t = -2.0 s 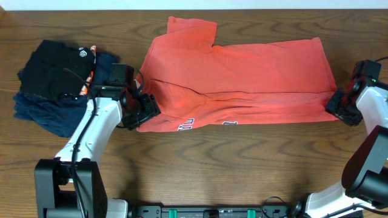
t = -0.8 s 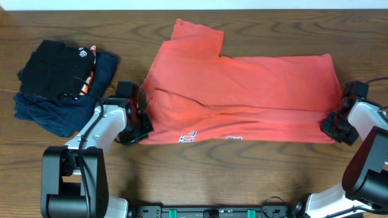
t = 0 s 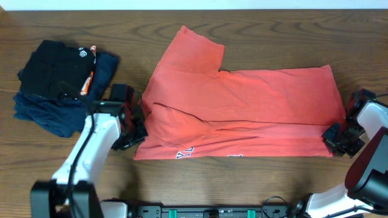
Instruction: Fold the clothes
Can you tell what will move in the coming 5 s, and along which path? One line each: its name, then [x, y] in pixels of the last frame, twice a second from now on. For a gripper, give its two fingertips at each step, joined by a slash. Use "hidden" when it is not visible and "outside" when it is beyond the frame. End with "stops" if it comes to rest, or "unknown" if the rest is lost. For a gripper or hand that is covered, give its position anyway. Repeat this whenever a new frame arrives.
robot's left gripper: [133, 141]/[139, 138] [151, 123]/[160, 120] [158, 125]/[167, 123] [160, 122]/[169, 121] [158, 76]/[179, 76] [154, 48]/[174, 46] [158, 50]/[177, 50] [177, 56]/[179, 56] [167, 52]/[168, 52] [166, 61]/[167, 60] [166, 62]/[167, 62]
robot's right gripper: [332, 152]/[335, 154] [337, 137]/[342, 141] [334, 114]/[340, 120] [328, 112]/[334, 118] [327, 97]/[339, 105] [318, 95]/[332, 103] [317, 97]/[331, 104] [318, 96]/[332, 104] [337, 70]/[351, 76] [317, 67]/[331, 72] [326, 72]/[326, 72]

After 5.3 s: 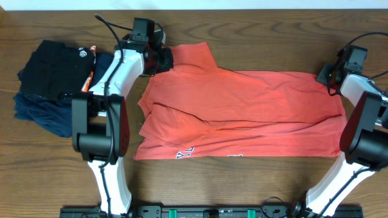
red printed T-shirt: [232, 109] [240, 117] [244, 121] [244, 122] [243, 122] [243, 121] [243, 120] [242, 123] [240, 132] stops
robot's left gripper: [170, 64]/[170, 64] [163, 81]/[163, 81] [154, 101]/[155, 101] [154, 97]/[155, 97] [154, 96]/[155, 96] [154, 95]/[155, 95] [156, 91]/[157, 91] [156, 101]/[157, 101] [152, 118]/[153, 118] [151, 130]/[153, 129] [147, 131]/[158, 129]
robot's right gripper: [327, 76]/[328, 76] [342, 91]/[344, 92] [341, 99]/[350, 104] [314, 67]/[327, 73] [308, 68]/[321, 75] [316, 72]/[316, 72] [338, 72]/[338, 72] [341, 91]/[341, 91] [355, 115]/[355, 115] [350, 120]/[356, 122] [343, 118]/[362, 127]

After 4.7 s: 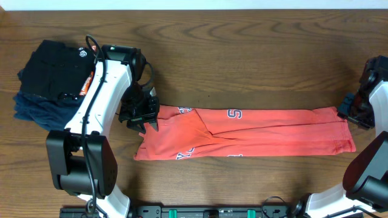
robot's left gripper: [146, 132]/[157, 130] [149, 124]/[159, 122] [150, 117]/[161, 115] [150, 117]/[161, 115] [150, 117]/[161, 115] [150, 116]/[161, 114] [151, 115]/[161, 114] [151, 115]/[161, 113] [151, 115]/[161, 113] [148, 116]/[166, 113] [160, 134]/[181, 132]
robot's right gripper: [346, 119]/[359, 125] [342, 118]/[363, 128] [335, 129]/[358, 139] [328, 126]/[344, 133] [338, 128]/[339, 128] [354, 112]/[354, 112] [306, 110]/[306, 110] [271, 112]/[274, 111] [255, 118]/[266, 115] [269, 117]/[288, 113] [272, 114]/[300, 112]

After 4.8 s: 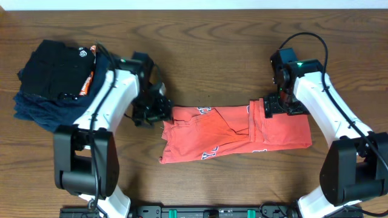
red printed T-shirt: [235, 130] [235, 130] [238, 130] [196, 109] [204, 104] [226, 111] [233, 113] [236, 113] [233, 109] [234, 107] [235, 103]
robot's left gripper: [155, 126]/[174, 124] [163, 139]/[185, 137] [182, 138]/[184, 137] [146, 99]/[148, 98] [172, 85]/[174, 85] [229, 94]/[231, 95] [237, 109]/[249, 115] [209, 79]/[226, 86] [189, 72]/[206, 76] [192, 94]/[207, 97] [185, 118]/[198, 120]
robot's right gripper: [271, 114]/[299, 112] [272, 114]/[300, 112] [272, 114]/[300, 112] [272, 113]/[300, 112] [272, 114]/[300, 112] [273, 118]/[301, 115] [272, 117]/[302, 115] [274, 112]/[305, 112] [256, 71]/[276, 70] [248, 120]/[257, 120] [253, 110]/[267, 109]

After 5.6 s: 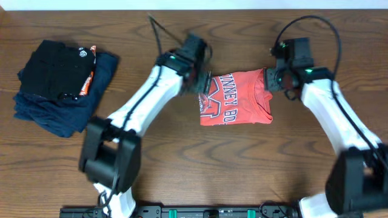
red printed T-shirt: [236, 98] [235, 97] [235, 95] [235, 95] [235, 95] [236, 93] [237, 92] [238, 91] [238, 91] [237, 91] [206, 84]
robot's left gripper: [184, 78]/[207, 83] [191, 65]/[213, 71] [181, 106]/[196, 110] [185, 100]/[206, 104] [192, 61]/[216, 68] [194, 88]/[216, 94] [199, 107]/[216, 111] [190, 64]/[213, 67] [206, 68]/[224, 70] [233, 81]/[236, 81] [202, 50]/[203, 50]
robot's right gripper: [264, 77]/[281, 75] [241, 106]/[253, 105] [262, 104]/[277, 103] [276, 101]/[294, 100] [261, 108]/[278, 110] [256, 98]/[269, 99] [256, 76]/[274, 76] [263, 87]/[290, 86] [264, 101]/[292, 100] stops

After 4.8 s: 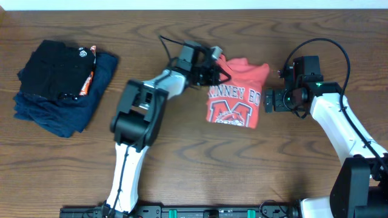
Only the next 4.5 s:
red printed T-shirt: [236, 91] [160, 72] [83, 52] [63, 62] [60, 66] stops
robot's left gripper: [228, 75]/[229, 75] [144, 22]/[146, 22] [55, 29]/[57, 27] [17, 66]/[37, 44] [31, 52]/[53, 34] [134, 60]/[162, 62] [117, 71]/[150, 75] [96, 102]/[135, 107] [88, 109]/[130, 115] [88, 109]/[130, 115]
robot's right gripper: [264, 102]/[292, 102] [265, 102]/[293, 101] [265, 102]/[294, 101] [265, 102]/[294, 101] [265, 98]/[293, 97] [266, 73]/[294, 74] [294, 69]/[329, 71] [304, 103]/[342, 105] [296, 132]/[331, 135] [295, 138]/[330, 140]

